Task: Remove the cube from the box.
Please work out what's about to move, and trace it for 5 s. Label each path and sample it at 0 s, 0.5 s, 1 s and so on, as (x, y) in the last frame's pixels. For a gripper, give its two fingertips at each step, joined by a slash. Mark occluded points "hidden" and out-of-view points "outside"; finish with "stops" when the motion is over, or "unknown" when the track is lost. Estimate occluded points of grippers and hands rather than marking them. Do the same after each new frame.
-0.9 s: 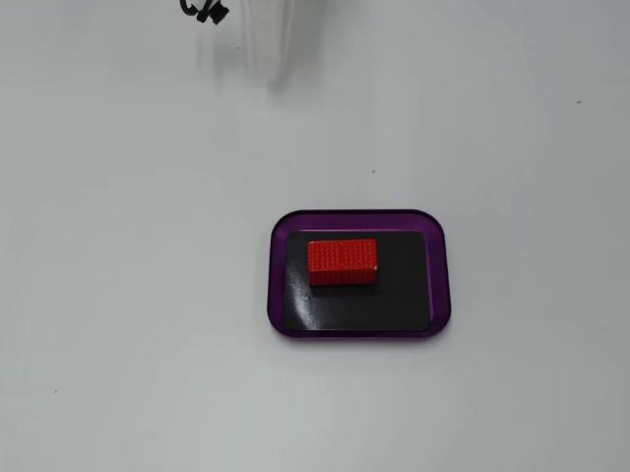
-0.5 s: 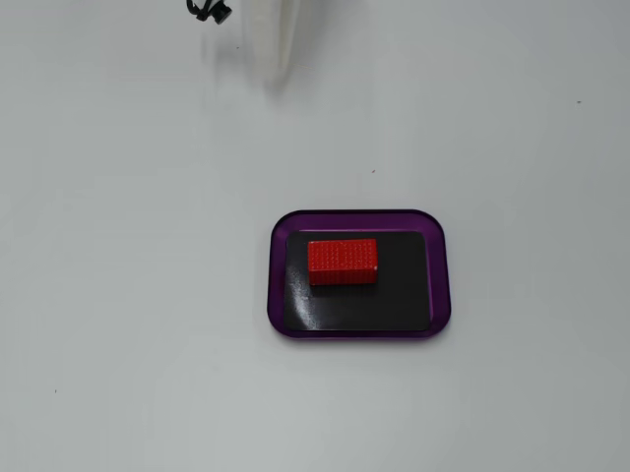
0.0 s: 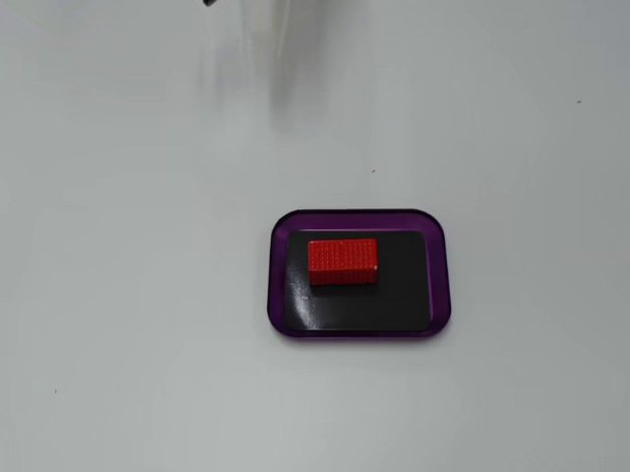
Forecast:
red block: (343, 262) (343, 262) (343, 262) (343, 262) (343, 256) (341, 241) (335, 146) (327, 77) (323, 95) (325, 107) (325, 115)
white robot gripper: (262, 65)/(271, 71) (298, 102)/(299, 146) (315, 187)/(316, 189) (331, 271)/(332, 232) (339, 287)/(340, 245) (339, 264)/(339, 230) (333, 169)/(333, 136) (325, 99)/(325, 68) (322, 112)/(321, 85) (324, 124)/(323, 96) (301, 121)/(304, 97)

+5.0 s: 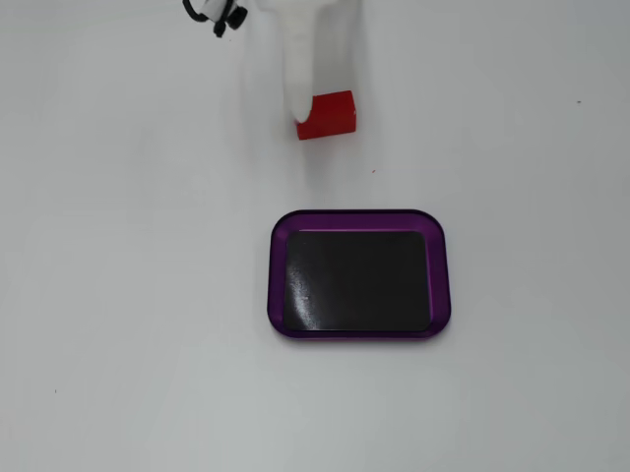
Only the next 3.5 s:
white robot gripper: (301, 121)/(304, 97) (276, 100)/(282, 87) (264, 86)/(271, 80) (270, 82)/(276, 78) (273, 79)/(279, 76) stops

